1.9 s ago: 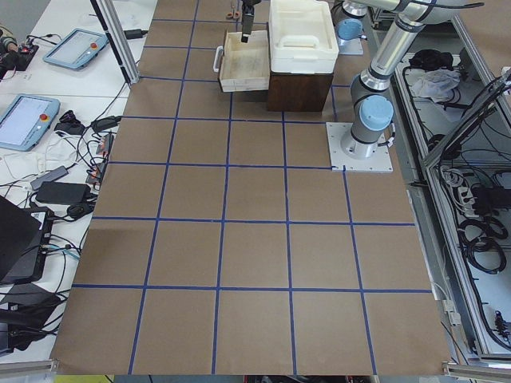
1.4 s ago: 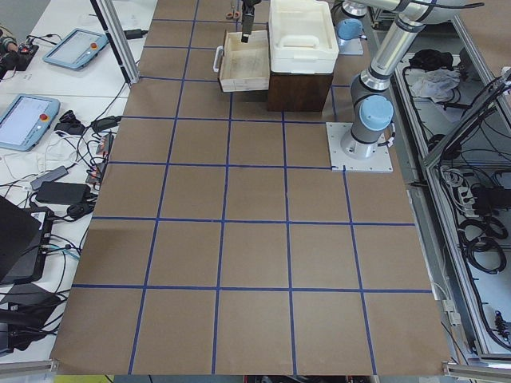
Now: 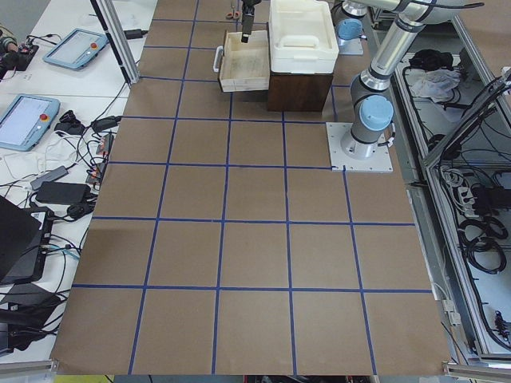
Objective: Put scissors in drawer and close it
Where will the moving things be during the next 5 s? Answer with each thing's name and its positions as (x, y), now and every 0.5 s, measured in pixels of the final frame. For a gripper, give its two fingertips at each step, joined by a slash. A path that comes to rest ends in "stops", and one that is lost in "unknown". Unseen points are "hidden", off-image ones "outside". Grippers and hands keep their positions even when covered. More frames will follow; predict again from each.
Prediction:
robot's right gripper: outside outside outside outside outside outside outside outside (238, 2)/(223, 3) (239, 5)/(225, 6) (240, 6)/(226, 8)

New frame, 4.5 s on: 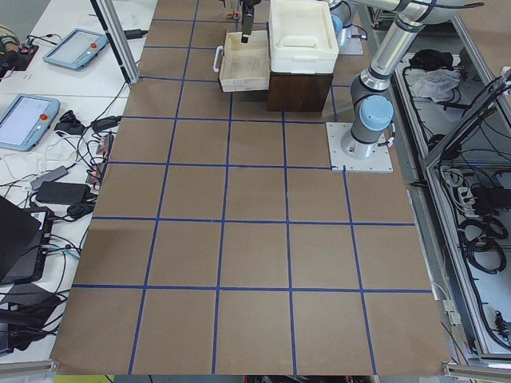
orange-handled scissors: (233, 11) (233, 11) (233, 11) (234, 11) (235, 10) (235, 9) hidden hidden hidden (236, 27) (237, 38)
robot's right gripper: (240, 5)/(225, 6) (240, 6)/(226, 8) (241, 7)/(228, 9) (238, 9)/(232, 10) (237, 8)/(233, 9) (235, 3)/(230, 3) outside outside (237, 9)/(231, 9) (241, 23)/(235, 23) (244, 40)/(238, 40)

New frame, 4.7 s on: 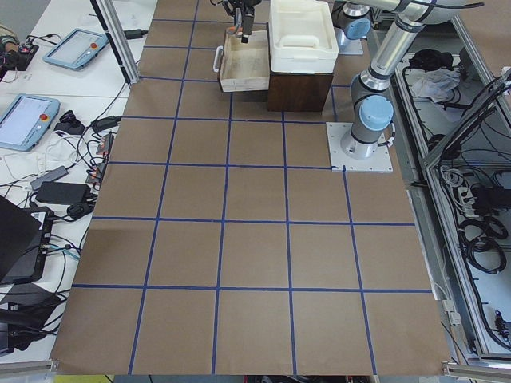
orange-handled scissors: (236, 27) (238, 43) (240, 57) (240, 65) stops
robot's right gripper: (243, 29)/(237, 29) (244, 45)/(238, 45) (244, 52)/(238, 53) (246, 54)/(238, 54) (249, 44)/(231, 39) (237, 27)/(228, 17) (239, 1)/outside outside outside outside outside

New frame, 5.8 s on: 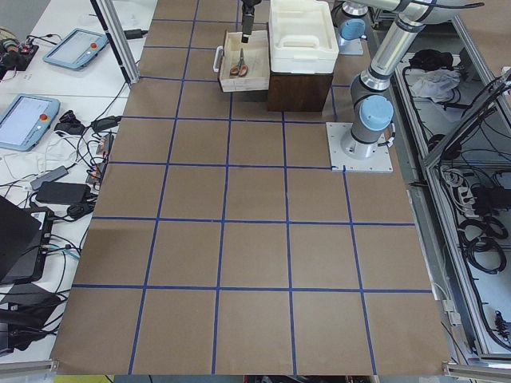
robot's left gripper: (244, 44)/(244, 27) (244, 44)/(244, 28) (244, 44)/(244, 28) (244, 44)/(244, 27) (241, 43)/(240, 27) (223, 48)/(222, 30) (212, 50)/(212, 34) (207, 56)/(208, 41) (204, 63)/(205, 50) (202, 70)/(203, 57) (207, 77)/(207, 66)

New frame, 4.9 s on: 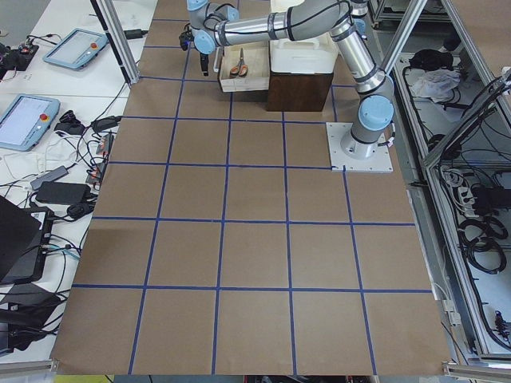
orange-handled scissors: (240, 65) (240, 65) (240, 65) (241, 66) (243, 66) (246, 65) (253, 65) hidden hidden hidden hidden
wooden drawer with white handle: (244, 61) (245, 61) (245, 61) (246, 62) (249, 62) (251, 61) (259, 61) (269, 61) (280, 61) (288, 61) (288, 61)
robot's left gripper: (207, 77)/(207, 65) (209, 81)/(209, 69) (213, 82)/(213, 70) (215, 79)/(215, 67) (216, 75)/(217, 62) (220, 70)/(220, 58) (226, 68)/(226, 56) (236, 70)/(235, 58) (250, 71)/(249, 60) (256, 74)/(256, 62) (256, 73)/(256, 62)

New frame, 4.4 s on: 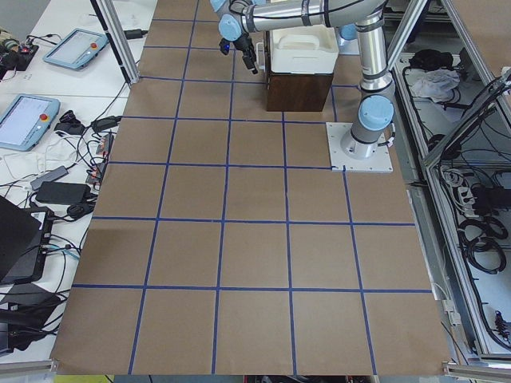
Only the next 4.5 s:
robot's left gripper: (256, 74)/(256, 62) (257, 73)/(257, 62) (247, 73)/(247, 61) (235, 64)/(237, 50) (232, 51)/(235, 36) (230, 43)/(233, 27) (232, 54)/(234, 38) (236, 54)/(238, 38) stops

